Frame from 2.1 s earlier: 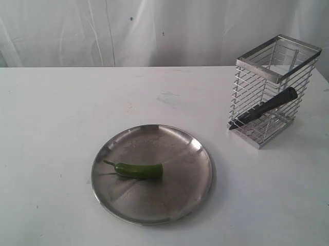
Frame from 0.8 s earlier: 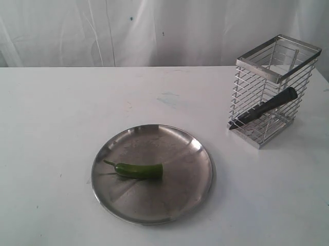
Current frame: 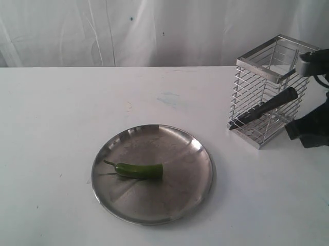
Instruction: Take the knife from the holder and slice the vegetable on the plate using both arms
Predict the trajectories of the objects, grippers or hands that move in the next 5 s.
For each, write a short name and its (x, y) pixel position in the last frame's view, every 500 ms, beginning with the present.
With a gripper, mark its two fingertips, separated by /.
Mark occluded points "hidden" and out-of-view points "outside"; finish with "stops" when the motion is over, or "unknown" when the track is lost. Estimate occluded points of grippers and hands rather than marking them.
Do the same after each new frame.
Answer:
black knife: (266, 107) (266, 107) (266, 107) (266, 107) (270, 107) (280, 99) (282, 90) (251, 108) (202, 144) (178, 125) (175, 116)
wire knife holder: (271, 91) (271, 91) (271, 91) (271, 91) (280, 89) (284, 88) stops
robot's left gripper: outside outside outside outside outside outside outside outside outside outside outside/(1, 107)
robot's right gripper: (300, 146)/(302, 146) (279, 105)/(312, 102) (267, 106)/(298, 106) (262, 109)/(289, 109) (269, 107)/(279, 107) (277, 99)/(287, 99) (303, 74)/(314, 75) (245, 97)/(252, 101) (228, 129)/(235, 131) (210, 110)/(214, 113) (205, 102)/(209, 106)

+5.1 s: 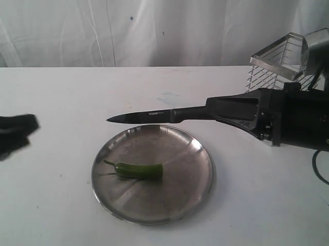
black knife: (175, 115) (179, 115) (183, 116) (188, 121) (190, 127) (197, 126) (197, 121) (196, 117) (203, 127) (202, 131) (203, 147)
robot's left gripper: (46, 124)/(48, 124) (181, 217)/(182, 217) (200, 172)/(202, 172) (206, 145)/(208, 144) (203, 140)/(204, 140) (201, 139)/(202, 139) (201, 150)/(203, 149) (210, 153)/(211, 153) (209, 142)/(210, 142) (207, 143)/(208, 143) (201, 159)/(203, 159)
robot's right gripper: (205, 104)/(208, 108) (207, 105)/(211, 107) (210, 108)/(215, 110) (212, 114)/(217, 115) (211, 131)/(217, 132) (213, 143)/(218, 143) (220, 133)/(227, 134) (212, 130)/(217, 131) (216, 146)/(221, 146) (201, 175)/(207, 175) (211, 171)/(219, 171)

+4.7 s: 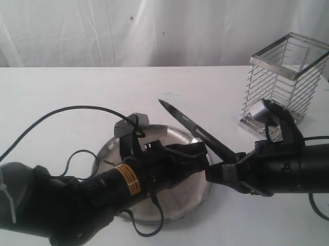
black knife: (200, 133) (205, 156) (205, 164) (206, 172) (205, 181) (196, 193) (194, 197) stops
robot's left gripper: (204, 150)/(206, 150) (185, 170)/(187, 169) (164, 172)/(165, 171) (162, 171)/(164, 170) (163, 171)/(164, 171) (164, 172)/(166, 172) (165, 174)/(166, 174) (107, 170)/(108, 170) (63, 156)/(65, 156) (62, 160)/(64, 160) (62, 161)/(64, 161)
robot's right gripper: (201, 175)/(208, 175) (213, 170)/(220, 171) (215, 172)/(222, 174) (216, 200)/(223, 200) (210, 204)/(217, 206) (203, 210)/(215, 214) (200, 205)/(214, 209) (195, 182)/(204, 178) (194, 209)/(199, 201) (177, 227)/(199, 207) (177, 233)/(205, 205)

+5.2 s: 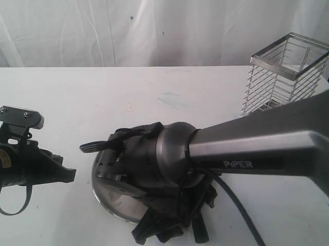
black knife: (192, 197) (192, 197) (192, 195) (195, 183) (207, 157) (226, 124) (199, 135) (182, 133) (180, 167) (169, 175) (168, 182)
robot's left gripper: (62, 161)/(63, 161) (61, 163)/(63, 163) (61, 164)/(63, 164) (61, 164)/(63, 164) (59, 167)/(61, 167) (100, 156)/(101, 156) (104, 127)/(105, 126) (107, 92)/(109, 92) (115, 95)/(116, 96) (119, 102)/(121, 103) (137, 116)/(138, 116)
robot's right gripper: (182, 231)/(210, 206) (184, 228)/(213, 204) (200, 230)/(224, 209) (212, 210)/(221, 202) (216, 178)/(224, 170) (239, 144)/(249, 140) (213, 156)/(221, 154) (185, 158)/(194, 156) (186, 192)/(196, 190) (171, 200)/(182, 199) (168, 209)/(179, 208)

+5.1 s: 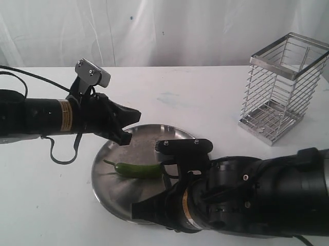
black knife: (168, 183) (168, 184) (179, 176) (199, 142) (205, 125) (206, 127) (190, 142) (166, 179) stops
green cucumber piece: (138, 171) (138, 171) (136, 171) (137, 171) (138, 170) (140, 169) (136, 163) stops
robot's left gripper: (140, 118)/(141, 118) (141, 122)/(142, 123) (144, 122)/(145, 122) (142, 157)/(144, 164) (139, 162)/(141, 188) (141, 161)/(144, 173) (138, 155)/(143, 166) (129, 120)/(136, 126) (133, 111)/(134, 111) (135, 110)/(136, 110) (144, 118)/(145, 118)
robot's right gripper: (167, 211)/(178, 211) (166, 214)/(178, 213) (172, 209)/(183, 207) (193, 166)/(205, 165) (204, 153)/(217, 153) (203, 157)/(216, 157) (187, 180)/(199, 179) (169, 216)/(180, 215) (169, 204)/(181, 202) (166, 207)/(177, 206) (169, 207)/(180, 206)

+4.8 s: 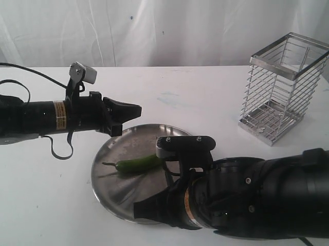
black knife: (169, 180) (166, 180) (166, 180) (166, 183) (167, 183) (167, 183) (167, 183) (167, 183) (167, 184) (167, 184) (167, 187)
robot's left gripper: (143, 113)/(144, 114) (144, 116)/(145, 116) (145, 116)/(145, 117) (145, 116)/(145, 117) (158, 131)/(159, 131) (158, 134)/(159, 135) (156, 141)/(157, 141) (155, 143)/(156, 143) (159, 126)/(160, 127) (158, 145)/(159, 146) (157, 144)/(158, 144)
robot's right gripper: (169, 207)/(180, 206) (165, 207)/(176, 206) (165, 207)/(176, 206) (166, 211)/(177, 210) (166, 211)/(177, 210) (165, 211)/(176, 210) (165, 212)/(176, 210) (165, 212)/(176, 211) (165, 212)/(176, 211) (165, 214)/(176, 213) (165, 217)/(176, 216)

